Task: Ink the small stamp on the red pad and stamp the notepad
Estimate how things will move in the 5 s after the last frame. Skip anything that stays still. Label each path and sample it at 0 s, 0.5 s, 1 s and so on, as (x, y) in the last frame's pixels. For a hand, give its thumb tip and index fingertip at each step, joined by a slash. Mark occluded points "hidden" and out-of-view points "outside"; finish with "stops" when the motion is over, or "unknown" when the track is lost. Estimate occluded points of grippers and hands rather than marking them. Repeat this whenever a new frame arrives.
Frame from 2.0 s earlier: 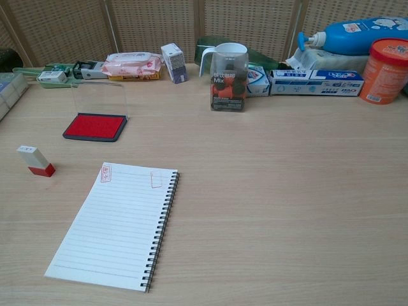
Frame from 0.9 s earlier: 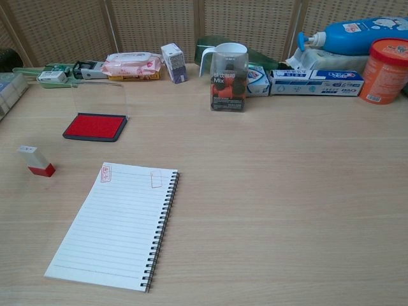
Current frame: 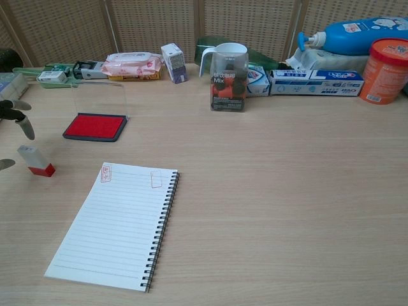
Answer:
small white and red stamp: (36, 161) (36, 161) (36, 161) (36, 161) (38, 160) (37, 154) (41, 135) (63, 114) (77, 119) stops
five-fingered robot hand: (14, 162)/(33, 138) (20, 161)/(34, 142) (22, 156)/(38, 142) (25, 157)/(40, 145) (27, 154)/(36, 149) (26, 148)/(35, 143) (29, 129)/(39, 125) (53, 106)/(62, 103) (69, 114)/(77, 110) stops

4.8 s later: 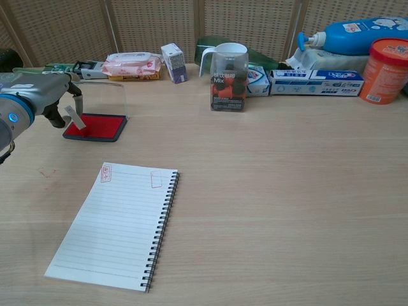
small white and red stamp: (77, 121) (76, 112) (94, 126) (110, 147) (90, 205) (98, 246) (109, 255) (118, 259) (120, 262) stops
five-fingered robot hand: (71, 118)/(79, 115) (69, 108)/(79, 105) (85, 121)/(95, 119) (99, 141)/(110, 140) (77, 197)/(89, 200) (85, 237)/(97, 243) (98, 247)/(110, 255) (108, 251)/(120, 260) (113, 254)/(124, 264) (113, 256)/(125, 266) (113, 258)/(126, 268)

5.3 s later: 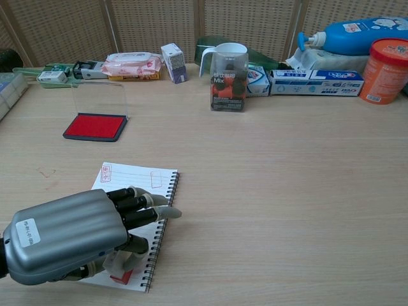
small white and red stamp: (119, 263) (118, 257) (93, 194) (32, 153) (4, 148) (6, 154) (6, 156) (10, 161) (16, 167) (20, 164) (22, 162)
five-fingered robot hand: (113, 259)/(126, 269) (110, 251)/(124, 259) (83, 194)/(99, 197) (24, 154)/(38, 153) (0, 150)/(10, 148) (0, 155)/(12, 153) (0, 157)/(12, 155) (4, 163)/(15, 159) (3, 169)/(0, 159) (8, 165)/(4, 157) (12, 159)/(16, 153)

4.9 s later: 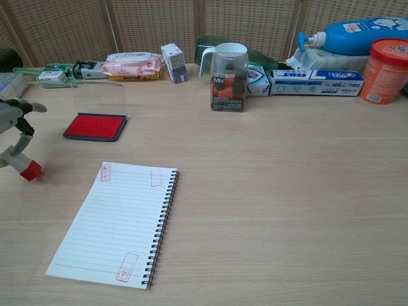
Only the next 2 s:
small white and red stamp: (21, 163) (27, 158) (34, 161) stops
five-fingered robot hand: (11, 161)/(13, 154) (18, 155)/(25, 149) (24, 157)/(33, 149) (17, 151)/(31, 141) (6, 113)/(24, 102)

